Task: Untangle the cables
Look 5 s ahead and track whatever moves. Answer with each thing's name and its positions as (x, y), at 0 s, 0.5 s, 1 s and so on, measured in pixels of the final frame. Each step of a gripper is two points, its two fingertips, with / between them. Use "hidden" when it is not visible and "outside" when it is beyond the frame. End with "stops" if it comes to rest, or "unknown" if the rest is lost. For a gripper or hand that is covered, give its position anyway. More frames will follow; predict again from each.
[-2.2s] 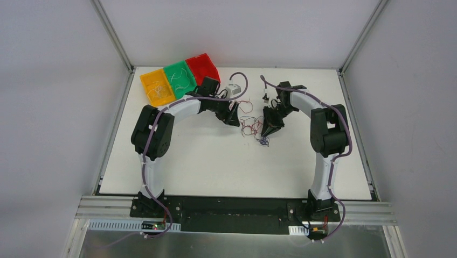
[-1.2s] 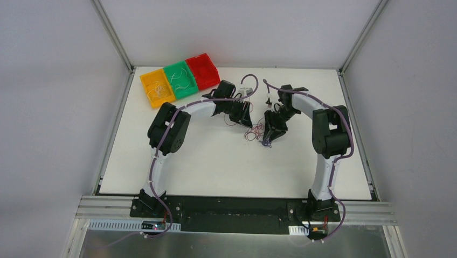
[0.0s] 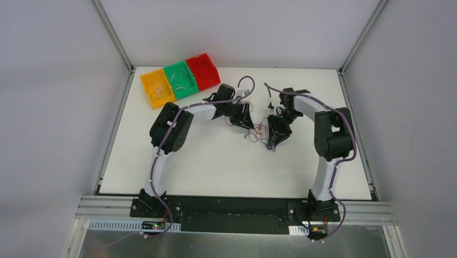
long dark purple cable: (256, 131) (258, 123) (259, 116) (258, 104) (254, 84) (248, 70) (242, 67) (239, 69) (223, 70) (168, 69) (177, 66)
red cable: (248, 122) (248, 122) (248, 121) (248, 121) (248, 121) (248, 121) (249, 121) (249, 121) (249, 120) (238, 114) (235, 112)
short knotted dark cable: (269, 143) (271, 142) (272, 141) (271, 140) (275, 139) (278, 136) (281, 130) (291, 133) (285, 129) (220, 112) (218, 111)
robot's left gripper: (250, 127)/(255, 127) (254, 128)/(254, 128) (253, 108)/(254, 108) (244, 56)/(244, 56) (237, 21)/(237, 21) (214, 4)/(215, 5) (192, 3)/(192, 3) outside outside outside outside
robot's right gripper: (269, 144)/(274, 145) (272, 148)/(278, 148) (282, 148)/(282, 148) (287, 147)/(287, 147) (285, 140)/(285, 140) (289, 130)/(296, 130) (297, 125)/(305, 124) (313, 135)/(322, 133) (314, 138)/(323, 135) (307, 131)/(316, 130) (244, 103)/(254, 97)

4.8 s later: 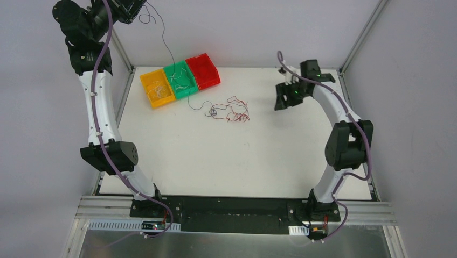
long dark purple cable: (177, 66) (176, 67) (178, 66) (178, 63) (179, 73) (181, 85) (211, 127) (210, 138) stops
red cable: (235, 112) (236, 112) (241, 108) (276, 114) (279, 122) (278, 132) (276, 134) stops
short knotted dark cable: (218, 110) (217, 111) (223, 107) (260, 113) (264, 121) (265, 130) stops
robot's left gripper: outside outside outside outside outside outside (187, 96)/(187, 96) (223, 120)/(225, 128) (239, 126)/(240, 134) (242, 126)/(242, 127) (242, 127)/(242, 128)
robot's right gripper: (275, 109)/(284, 106) (220, 117)/(228, 105) (232, 108)/(233, 107) (278, 120)/(278, 120) (293, 140)/(293, 140) (297, 145)/(297, 145) (283, 135)/(285, 134) (267, 133)/(274, 133) (263, 135)/(269, 135) (268, 131)/(273, 131) (265, 126)/(268, 127)

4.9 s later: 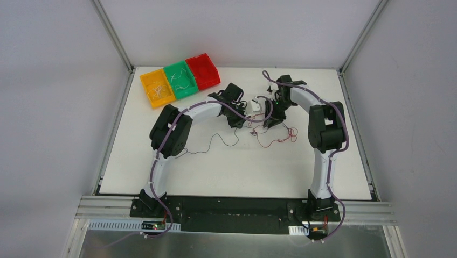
long dark purple cable: (208, 141) (207, 143) (193, 142) (180, 142) (176, 153) (181, 146) stops
short knotted dark cable: (264, 130) (264, 130) (270, 132) (275, 133) stops
robot's left gripper: (242, 127)/(242, 128) (237, 133)/(237, 133) (208, 121)/(208, 121) (183, 112)/(184, 112) (169, 134)/(170, 135) (157, 123)/(169, 132) (157, 84)/(173, 92) (167, 73)/(179, 84) (170, 74)/(179, 86) (171, 73)/(180, 85) (174, 71)/(182, 84)
robot's right gripper: (264, 126)/(268, 127) (273, 126)/(273, 126) (285, 127)/(285, 127) (279, 129)/(280, 129) (277, 129)/(278, 129) (276, 126)/(278, 126) stops

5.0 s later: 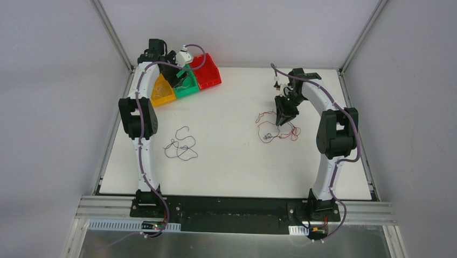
thin white cable: (184, 82) (183, 80) (181, 77) (180, 76) (182, 81) (184, 85) (186, 89) (188, 90) (184, 85) (177, 76) (160, 63)
green bin: (182, 80) (182, 78) (181, 75) (180, 75) (182, 79) (184, 83) (186, 87) stops
red bin: (205, 71) (205, 71) (204, 70) (204, 71) (206, 74) (208, 79) (211, 81) stops
robot's left gripper: (174, 71)/(182, 84) (176, 77)/(182, 89) (177, 80)/(180, 86) (182, 84)/(182, 84) (181, 78)/(183, 80) (185, 83)/(186, 84) (196, 90)/(199, 94) (180, 71)/(188, 83) (185, 84)/(190, 93) (185, 75)/(185, 75) (151, 38)/(151, 39)

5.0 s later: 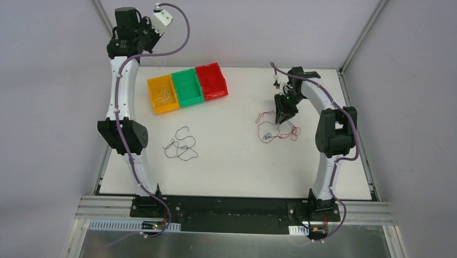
long dark purple cable: (181, 146) (181, 146) (181, 146) (181, 146) (181, 146) (176, 144) (183, 121) (188, 95) (186, 73) (186, 67) (182, 68)
thin white cable: (160, 63) (161, 78) (162, 93) hidden hidden (163, 96) stops
robot's left gripper: (155, 38)/(155, 39) (152, 52)/(153, 53) (164, 85)/(164, 85) (158, 77)/(172, 89) (180, 127)/(186, 141) (178, 136)/(182, 149) (185, 123)/(186, 123) (193, 69)/(193, 69) (191, 42)/(192, 43) (185, 19)/(185, 19) (175, 5)/(175, 5)

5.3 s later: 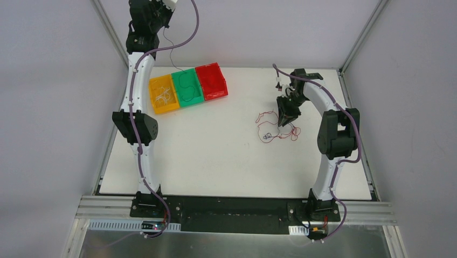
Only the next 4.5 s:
long dark purple cable: (179, 68) (184, 78) (188, 88) (189, 91) stops
red cable: (278, 128) (278, 128) (278, 128) (278, 128) (277, 129) (270, 126) (262, 120) (253, 116) (227, 100) (220, 102)
short knotted dark cable: (275, 133) (275, 133) (275, 133) (275, 133) (273, 134) (260, 127) (244, 116) (234, 114) (209, 78) (220, 75)
robot's left gripper: (168, 5)/(169, 5) (180, 49)/(180, 49) (190, 75)/(190, 76) (179, 66)/(194, 72) (179, 69)/(194, 81) (205, 89)/(214, 101) (239, 93)/(244, 108) (241, 100)/(241, 100) (206, 61)/(206, 62) (220, 68)/(220, 69)
robot's right gripper: (279, 125)/(282, 125) (279, 128)/(282, 127) (279, 128)/(282, 128) (283, 126)/(292, 125) (287, 129)/(291, 128) (266, 112)/(266, 112) (251, 102)/(251, 102) (251, 103)/(253, 103) (268, 117)/(273, 116) (237, 90)/(249, 88)

